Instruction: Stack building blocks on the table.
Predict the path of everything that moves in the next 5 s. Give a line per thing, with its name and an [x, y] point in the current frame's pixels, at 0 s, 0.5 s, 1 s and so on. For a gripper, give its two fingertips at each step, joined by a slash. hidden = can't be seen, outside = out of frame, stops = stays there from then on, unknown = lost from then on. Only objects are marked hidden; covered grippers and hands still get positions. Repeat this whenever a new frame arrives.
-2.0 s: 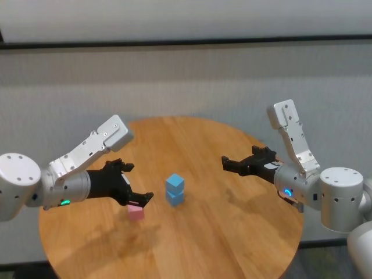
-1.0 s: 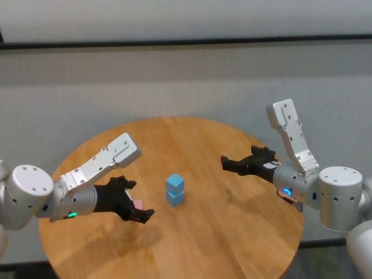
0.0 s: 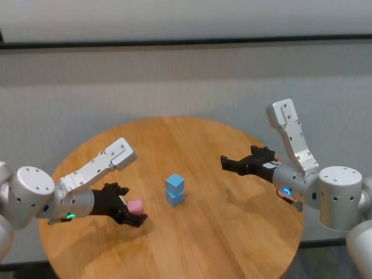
pink block: [135, 210] [135, 210] [135, 210] [136, 210] [137, 209] [136, 205] [141, 188] [158, 167] [167, 165] [178, 164] [181, 167]
robot's left gripper: [130, 187]/[147, 211] [131, 191]/[148, 215] [130, 193]/[148, 216] [133, 196]/[148, 216] [136, 199]/[145, 212] [136, 198]/[143, 208] [138, 180]/[146, 190] [152, 162]/[160, 172] [164, 158]/[172, 167] [175, 158]/[183, 168] [179, 161]/[187, 170]

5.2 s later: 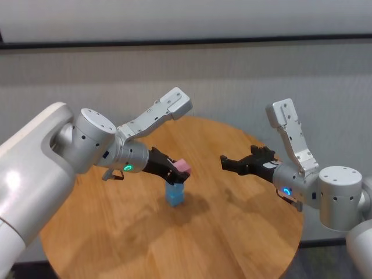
pink block: [181, 168] [183, 170] [181, 171] [181, 172] [179, 173] [178, 174] stops
robot's left gripper: [180, 162]/[188, 171] [180, 163]/[189, 172] [180, 165]/[188, 173] [179, 165]/[188, 174] [178, 167]/[186, 175] [177, 168]/[185, 177] [176, 168]/[184, 177] [176, 168]/[185, 176] [173, 159]/[188, 173] [161, 138]/[181, 158] [134, 136]/[156, 157]

